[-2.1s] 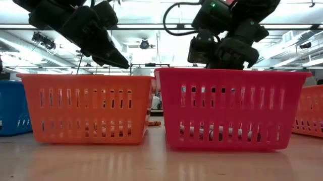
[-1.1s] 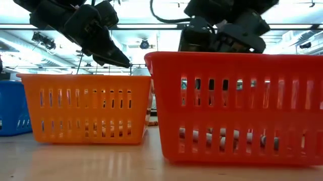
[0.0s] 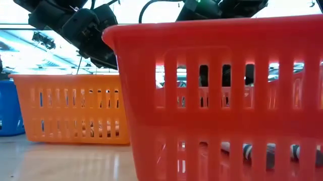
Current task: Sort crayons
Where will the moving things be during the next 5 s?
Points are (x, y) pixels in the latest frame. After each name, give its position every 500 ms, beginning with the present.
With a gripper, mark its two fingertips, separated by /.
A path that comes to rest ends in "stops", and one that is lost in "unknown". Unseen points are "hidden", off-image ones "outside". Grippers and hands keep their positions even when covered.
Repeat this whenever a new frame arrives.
robot's left gripper: (126, 69)/(125, 66) (125, 67)/(122, 64) (124, 68)/(121, 65) (123, 69)/(121, 66) (125, 69)/(123, 66) (128, 65)/(126, 63) (135, 55)/(134, 52) (142, 40)/(141, 35) (144, 32)/(144, 27) (146, 27)/(146, 22) (146, 26)/(146, 25)
robot's right gripper: (197, 132)/(192, 130) (195, 129)/(192, 128) (197, 130)/(196, 129) (196, 125)/(195, 125) (183, 96)/(183, 96) (163, 73)/(163, 74) (145, 43)/(145, 44) (145, 34)/(145, 35) (150, 34)/(150, 35) (148, 30)/(149, 31) (148, 28)/(149, 31)

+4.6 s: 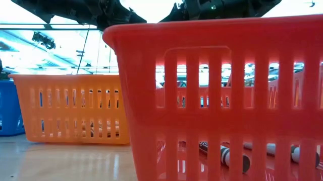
orange plastic basket: (80, 109) (80, 109) (80, 109) (80, 109) (80, 109) (80, 109) (80, 109) (74, 108) (67, 107) stops
robot's left gripper: (146, 26)/(146, 23) (144, 30)/(144, 29) (78, 36)/(78, 32) (17, 83)/(17, 80) (55, 69)/(55, 58) (127, 99)/(131, 96) (154, 110)/(159, 106) (153, 123)/(158, 120) (149, 124)/(151, 127) (141, 125)/(139, 128) (144, 101)/(137, 103)
robot's right gripper: (148, 30)/(149, 30) (149, 29)/(151, 32) (178, 60)/(180, 61) (174, 54)/(176, 57) (176, 56)/(177, 59) (180, 65)/(181, 67) (182, 68)/(183, 69) (182, 67)/(183, 69) stops

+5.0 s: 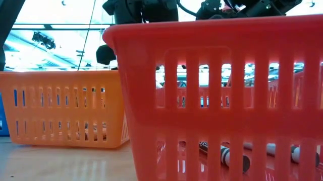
robot's left gripper: (144, 101)/(137, 103) (143, 113)/(133, 114) (139, 122)/(127, 126) (135, 124)/(130, 126) (135, 122)/(134, 123) (137, 112)/(137, 112) (150, 107)/(150, 108) (142, 93)/(142, 94) (134, 85)/(134, 85) stops
robot's right gripper: (182, 65)/(182, 67) (182, 65)/(183, 67) (182, 65)/(183, 67) (185, 67)/(184, 69) (191, 73)/(189, 75) (191, 73)/(189, 75) (185, 88)/(187, 89) (172, 108)/(175, 108) (173, 117)/(177, 117) (178, 119)/(180, 118) (180, 117)/(181, 116)

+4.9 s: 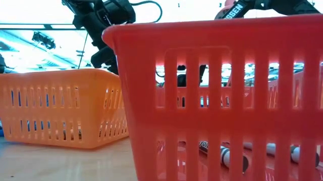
robot's left gripper: (135, 84)/(134, 84) (130, 87)/(129, 87) (140, 89)/(137, 93) (146, 98)/(143, 103) (146, 95)/(144, 100) (146, 94)/(144, 99) (143, 96)/(141, 100) (142, 98)/(142, 99) (140, 99)/(140, 100) (126, 84)/(125, 84) (102, 54)/(102, 51)
robot's right gripper: (179, 118)/(180, 118) (176, 105)/(177, 105) (166, 100)/(166, 100) (162, 98)/(163, 98) (165, 99)/(165, 99) (161, 97)/(161, 97) (157, 95)/(158, 95) (156, 94)/(156, 94) (160, 86)/(161, 87) (181, 96)/(183, 95) (177, 87)/(179, 87)

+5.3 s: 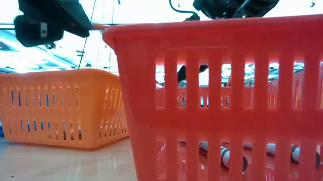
robot's left gripper: (85, 36)/(86, 31) (93, 41)/(95, 36) (86, 57)/(91, 52) (78, 52)/(85, 39) (120, 38)/(125, 30) (124, 14)/(127, 9) (101, 20)/(103, 16) (90, 42)/(90, 39) (83, 40)/(81, 36) (85, 50)/(82, 48) (80, 36)/(76, 33)
robot's right gripper: (174, 80)/(175, 80) (170, 67)/(171, 66) (170, 66)/(171, 65) (170, 66)/(170, 65) (174, 51)/(171, 52) (201, 27)/(199, 31) (232, 20)/(229, 24) (243, 13)/(241, 17) (253, 4)/(252, 9) outside outside

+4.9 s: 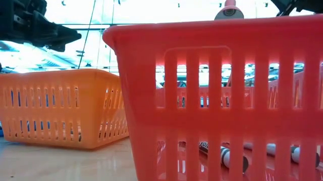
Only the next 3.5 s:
robot's left gripper: (80, 36)/(76, 33) (79, 42)/(75, 38) (74, 57)/(69, 51) (77, 33)/(71, 26) stops
robot's right gripper: outside outside outside outside/(261, 3) stops

